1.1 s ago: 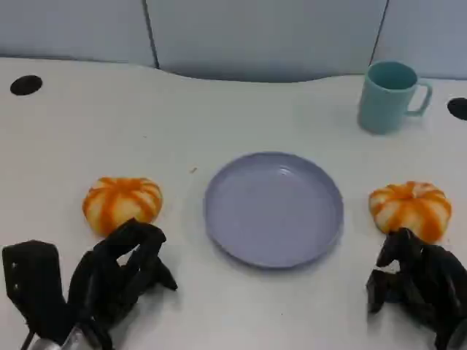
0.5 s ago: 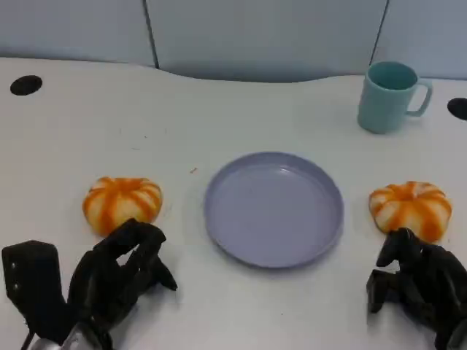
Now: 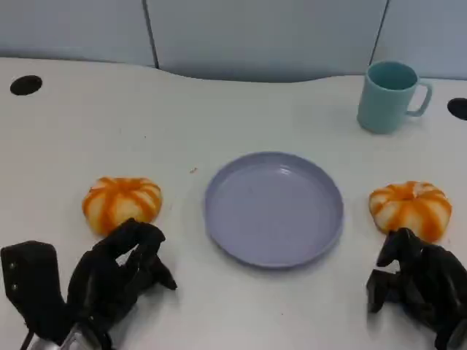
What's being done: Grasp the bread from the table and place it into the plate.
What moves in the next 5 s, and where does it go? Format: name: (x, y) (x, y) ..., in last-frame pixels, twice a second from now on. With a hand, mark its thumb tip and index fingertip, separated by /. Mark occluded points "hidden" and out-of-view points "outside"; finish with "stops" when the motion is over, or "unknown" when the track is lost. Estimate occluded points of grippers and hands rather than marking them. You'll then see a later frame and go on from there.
orange-striped round bread: (122, 206) (122, 206) (122, 206) (122, 206) (122, 205) (120, 204) (122, 205) (123, 205) (145, 191) (209, 161) (262, 174)
left black robot hand: (174, 287)/(144, 261) (167, 251)/(163, 193) (154, 246)/(159, 189) (141, 241)/(155, 185) (132, 236)/(152, 184) (130, 230)/(145, 186) (129, 229)/(145, 190) (135, 230)/(147, 196) (156, 218)/(165, 181) (220, 187)/(225, 147) (261, 199)/(282, 165)
right black robot hand: (373, 311)/(379, 265) (370, 311)/(377, 264) (368, 311)/(374, 264) (366, 311)/(372, 264) (364, 311)/(370, 265) (366, 314)/(373, 268) (369, 317)/(375, 271) (371, 321)/(377, 274) (373, 319)/(379, 271) stops

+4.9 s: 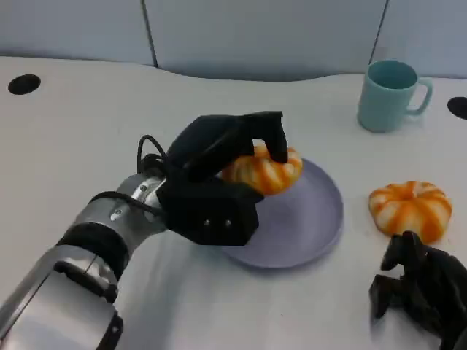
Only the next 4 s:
orange-striped round bread: (262, 170) (263, 192) (269, 206) (253, 221) stops
left black robot hand: (261, 196)/(281, 160) (261, 209)/(285, 184) (260, 218)/(303, 176) (251, 214)/(286, 152) (244, 202)/(252, 125) (210, 222)/(183, 177) (185, 283)/(150, 261) (179, 292)/(148, 267) (178, 293)/(148, 268)
right black robot hand: (377, 317)/(384, 269) (373, 319)/(379, 271) (371, 319)/(378, 271) (370, 318)/(378, 270) (369, 316)/(376, 270) (366, 315)/(373, 268) (364, 316)/(370, 270) (369, 311)/(375, 264) (372, 310)/(379, 264)

